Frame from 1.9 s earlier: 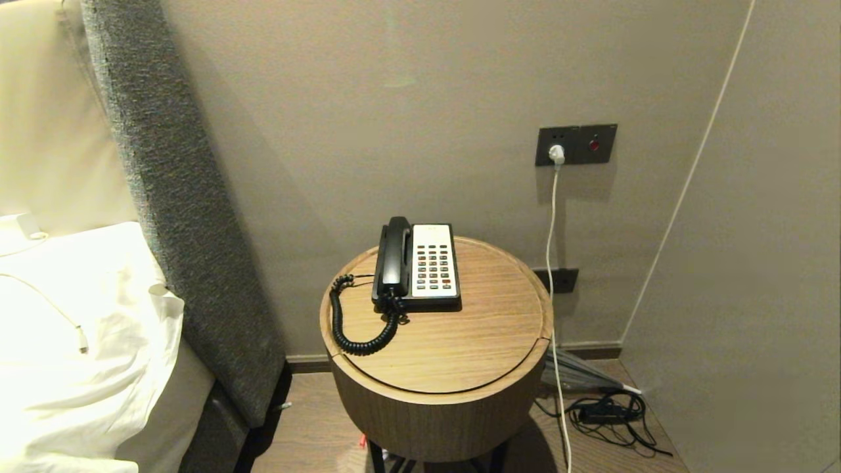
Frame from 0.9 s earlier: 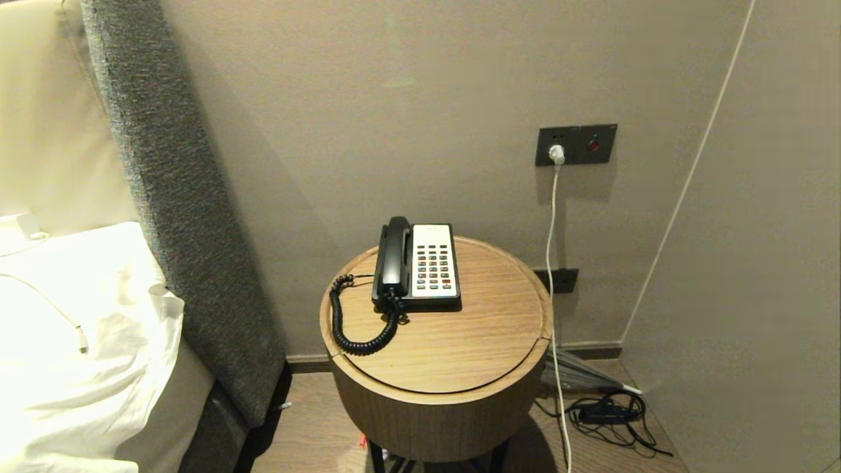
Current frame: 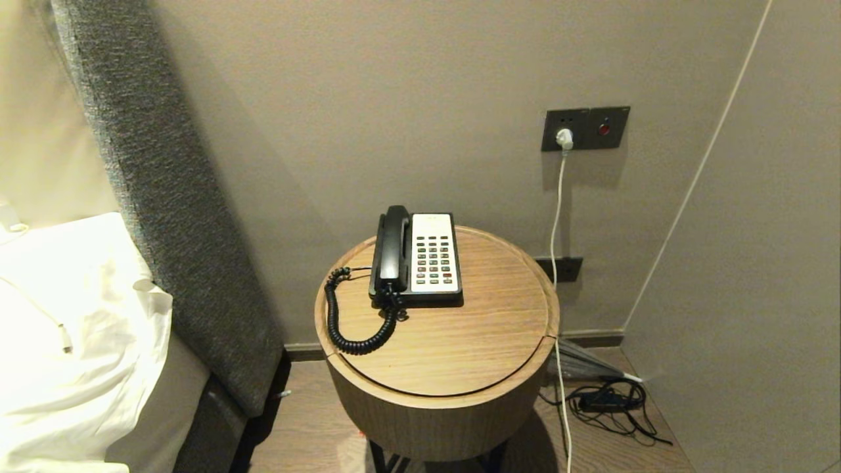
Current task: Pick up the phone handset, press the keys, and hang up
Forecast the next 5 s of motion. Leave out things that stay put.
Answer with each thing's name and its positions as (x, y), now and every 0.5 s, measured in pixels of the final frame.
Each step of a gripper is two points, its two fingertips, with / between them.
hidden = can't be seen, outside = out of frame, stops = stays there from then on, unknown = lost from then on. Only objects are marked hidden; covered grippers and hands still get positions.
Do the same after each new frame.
black phone handset: (393, 248) (388, 236) (385, 223) (381, 211) (378, 206) stops
robot's left gripper: outside outside outside outside outside outside outside (249, 168)/(252, 168) (311, 172)/(337, 177) (328, 165)/(395, 172) (331, 182)/(409, 192)

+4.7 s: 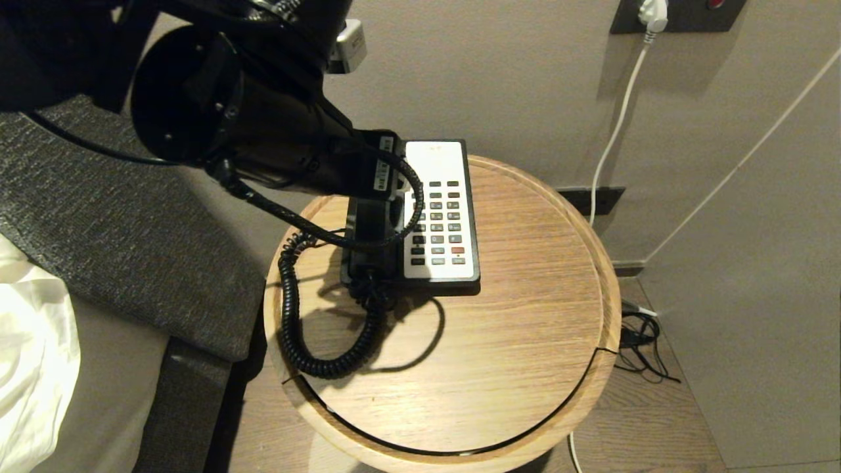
robot's left gripper: (333, 174)/(405, 181) (330, 183)/(410, 195) (325, 186)/(407, 196) (332, 193)/(415, 197) (318, 205)/(404, 215) (299, 208)/(393, 224) (290, 235)/(386, 264) (309, 204)/(404, 223) (281, 225)/(378, 251) (245, 300)/(354, 323) (267, 307)/(373, 320)

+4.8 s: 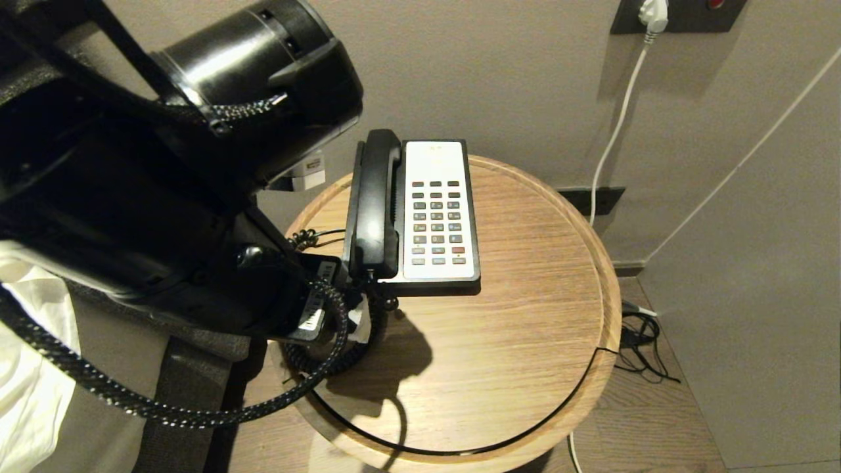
black phone handset: (377, 205) (377, 205) (377, 205) (377, 205) (377, 205) (377, 205) (377, 205) (377, 205) (376, 204) (375, 202) (361, 195)
robot's left gripper: (256, 313)/(366, 329) (290, 291)/(390, 298) (307, 219)/(402, 225) (316, 194)/(404, 194) (323, 186)/(407, 187) (333, 187)/(416, 189) (336, 187)/(420, 191) (336, 188)/(420, 192) (359, 190)/(396, 192) (358, 190)/(391, 191) (345, 174)/(379, 174)

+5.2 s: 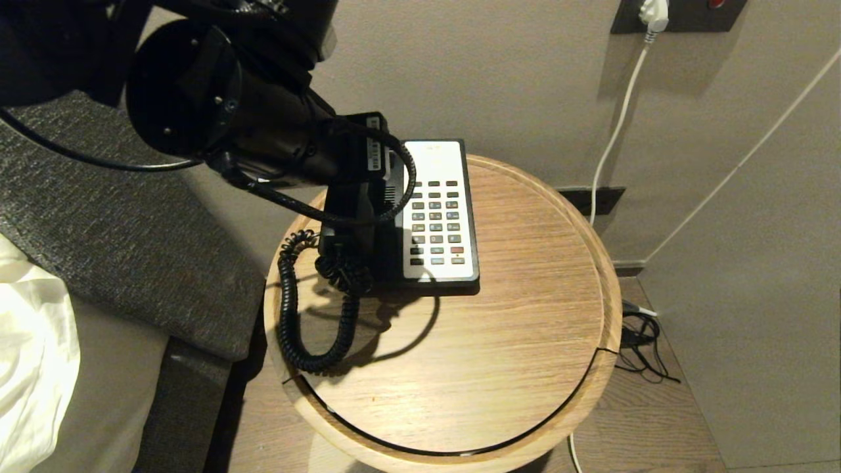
black phone handset: (355, 192) (338, 180) (225, 183) (105, 188) (62, 175) (55, 187) (55, 188) (72, 214) (80, 236) (84, 238) (86, 240)
robot's left gripper: (339, 167)/(374, 165) (324, 155)/(360, 142) (262, 155)/(287, 118) (118, 200)/(113, 148) (41, 202)/outside (37, 235)/outside (38, 233)/outside (58, 254)/(20, 201) (71, 265)/(38, 215) (80, 265)/(49, 217) (80, 266)/(50, 218)
robot's right gripper: outside outside outside outside outside outside outside (633, 199)/(635, 199) (501, 181)/(503, 181) (440, 205)/(442, 205) (434, 216)/(436, 216)

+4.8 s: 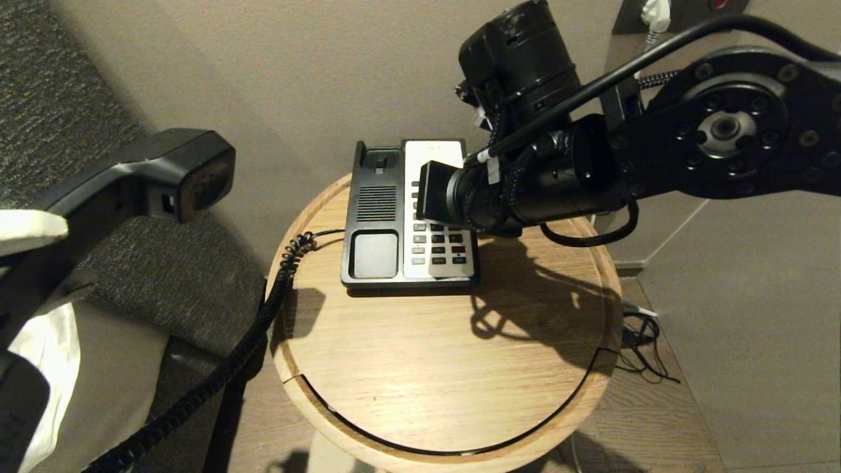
robot's right gripper: (433, 215)/(435, 215) (434, 218)/(436, 219) (435, 210)/(437, 211) (440, 208)/(441, 208) (450, 206)/(452, 207) (454, 222)/(456, 222) (457, 217)/(458, 217) (461, 208)/(463, 208) (461, 215)/(463, 215) (458, 218)/(460, 218) (453, 227)/(455, 227)

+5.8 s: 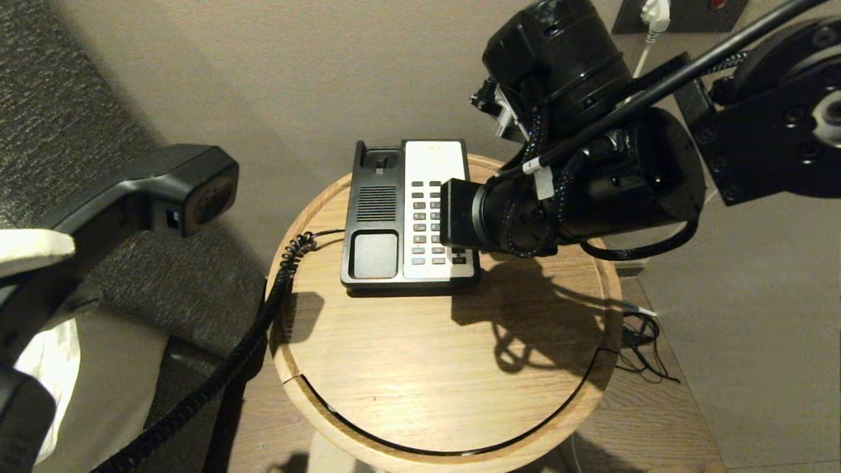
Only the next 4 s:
robot's right gripper: (451, 235)/(453, 236) (465, 240)/(466, 240) (465, 248)/(467, 248) (461, 253)/(463, 253) (456, 259)/(458, 259) (459, 266)/(461, 266) (462, 265)/(464, 265) (471, 241)/(473, 241) (552, 222)/(554, 223)

